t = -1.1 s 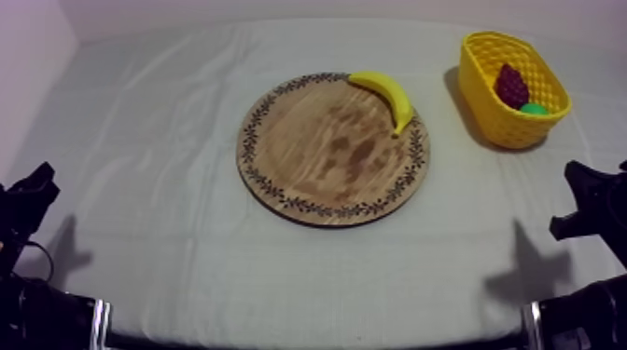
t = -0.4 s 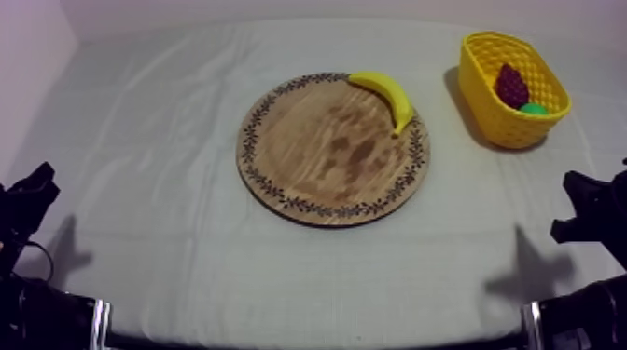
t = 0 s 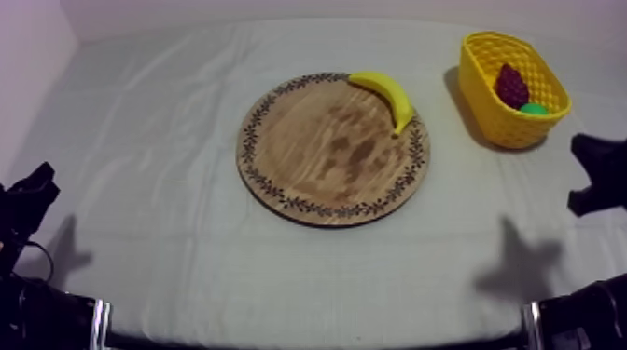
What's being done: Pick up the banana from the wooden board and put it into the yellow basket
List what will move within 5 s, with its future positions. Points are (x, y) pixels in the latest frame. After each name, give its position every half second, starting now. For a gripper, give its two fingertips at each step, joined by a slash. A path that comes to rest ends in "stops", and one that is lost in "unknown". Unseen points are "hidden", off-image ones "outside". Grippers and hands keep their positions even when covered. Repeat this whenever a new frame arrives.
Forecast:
yellow banana: (391, 96) (391, 96) (391, 96) (391, 96) (391, 96) (391, 96) (392, 93) (395, 86) (398, 79) (464, 58) (521, 51)
robot's right gripper: (584, 154)/(585, 153) (568, 41)/(569, 41) (471, 22)/(472, 21) (425, 61)/(426, 60) (403, 89)/(444, 56) (390, 92)/(432, 61) (383, 104)/(424, 77) (384, 103)/(406, 88) (390, 89)/(406, 78) (465, 56)/(483, 45) (532, 53)/(550, 46)

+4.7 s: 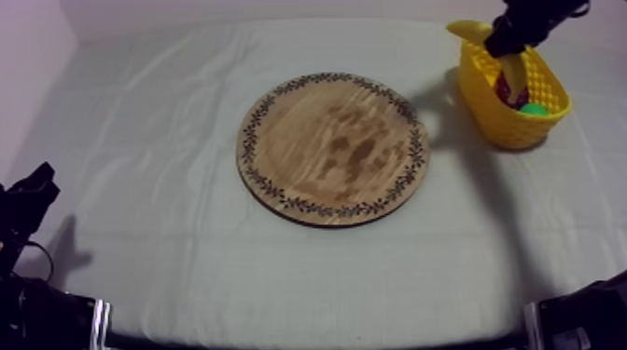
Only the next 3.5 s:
yellow banana: (500, 52) (535, 51) (524, 78) (509, 92) (504, 97) stops
robot's right gripper: (502, 58)/(520, 47) (535, 56)/(552, 49) (521, 79)/(537, 72) (527, 75)/(544, 69) (542, 92)/(549, 90) (569, 141)/(575, 138) (583, 170)/(591, 166) (572, 180)/(581, 176)

